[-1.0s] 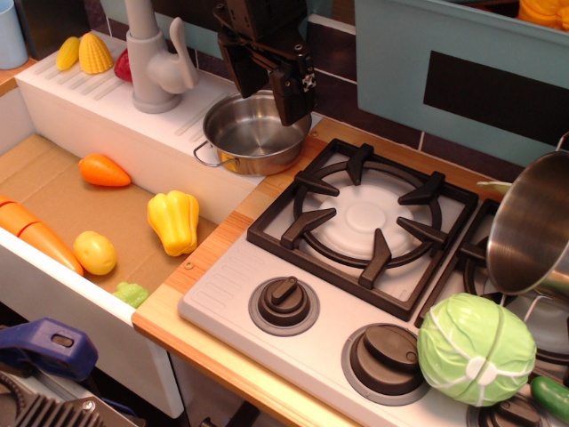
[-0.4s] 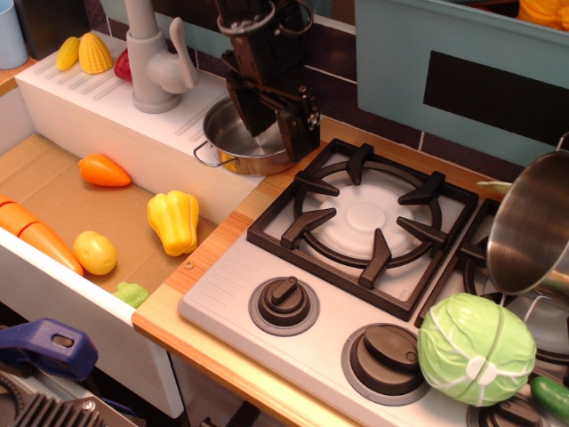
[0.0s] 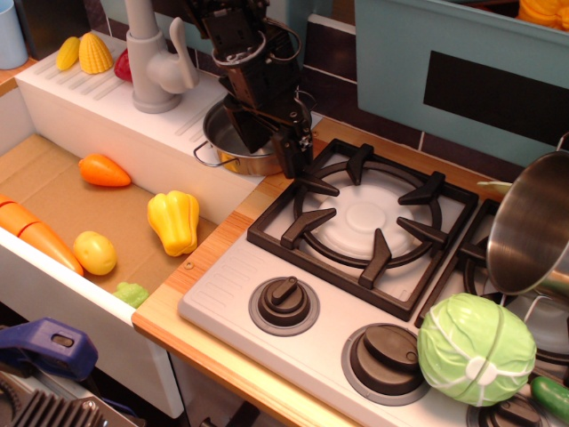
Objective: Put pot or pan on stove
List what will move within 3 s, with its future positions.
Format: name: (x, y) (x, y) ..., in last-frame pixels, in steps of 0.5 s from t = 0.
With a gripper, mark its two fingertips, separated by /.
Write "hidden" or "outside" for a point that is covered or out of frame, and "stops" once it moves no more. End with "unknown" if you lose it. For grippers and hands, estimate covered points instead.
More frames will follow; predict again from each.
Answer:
small steel pot: (257, 133) (255, 132) (245, 125) (238, 136) (282, 150) (323, 162) (360, 170)
black robot gripper: (252, 152)/(291, 178) (243, 146)/(276, 170) (249, 149)/(266, 165) (262, 159)/(273, 168) (316, 163)/(327, 169) (358, 174)/(378, 184) (389, 181)/(422, 196)

